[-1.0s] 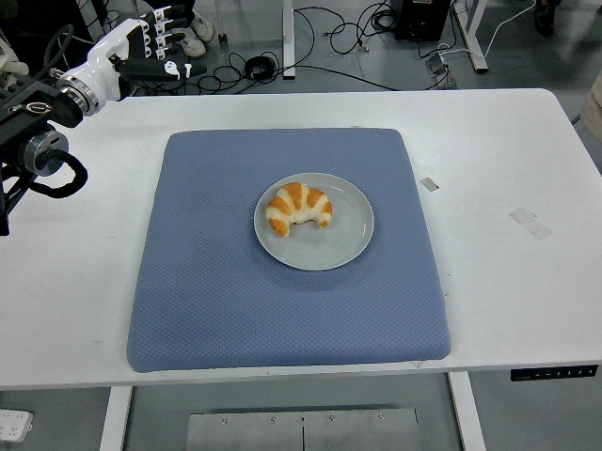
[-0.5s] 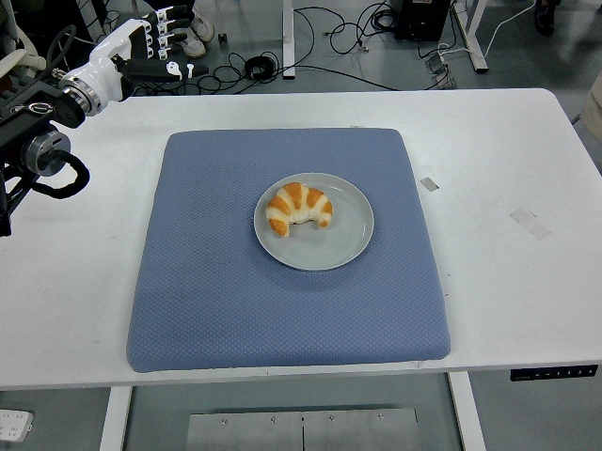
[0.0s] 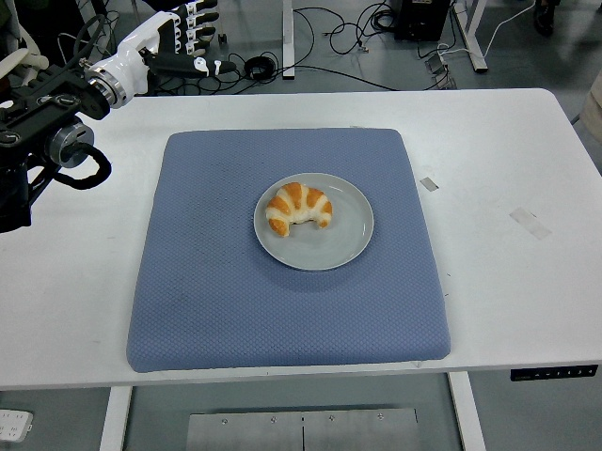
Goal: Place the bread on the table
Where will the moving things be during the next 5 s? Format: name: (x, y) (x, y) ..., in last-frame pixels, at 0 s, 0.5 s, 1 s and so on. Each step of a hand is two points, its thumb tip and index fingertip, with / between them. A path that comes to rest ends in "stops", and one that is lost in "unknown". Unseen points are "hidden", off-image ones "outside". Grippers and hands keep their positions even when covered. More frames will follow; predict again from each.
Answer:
white and black robot hand: (236, 67)/(217, 3) (280, 79)/(278, 2) (305, 105)/(321, 25) (304, 138)/(333, 61) (305, 160)/(340, 90) (303, 179)/(342, 113) (308, 192)/(349, 130) (300, 209)/(340, 154) (299, 219)/(337, 169) (300, 223)/(335, 179) (302, 228)/(332, 193)

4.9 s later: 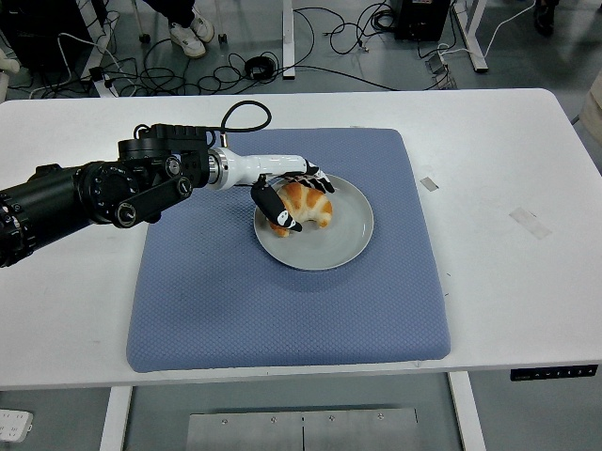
golden croissant: (299, 208) (291, 212) (291, 199) (245, 162) (218, 163) (210, 179) (207, 187) (213, 191) stops
white and black robot hand: (301, 229)/(334, 191) (305, 222)/(326, 202) (306, 206)/(324, 191) (260, 164)/(275, 146) (234, 162)/(246, 143) (225, 178)/(238, 160) (222, 186)/(235, 166) (221, 188)/(236, 158) (218, 178)/(229, 125) (213, 129)/(211, 67) (192, 78)/(177, 18)

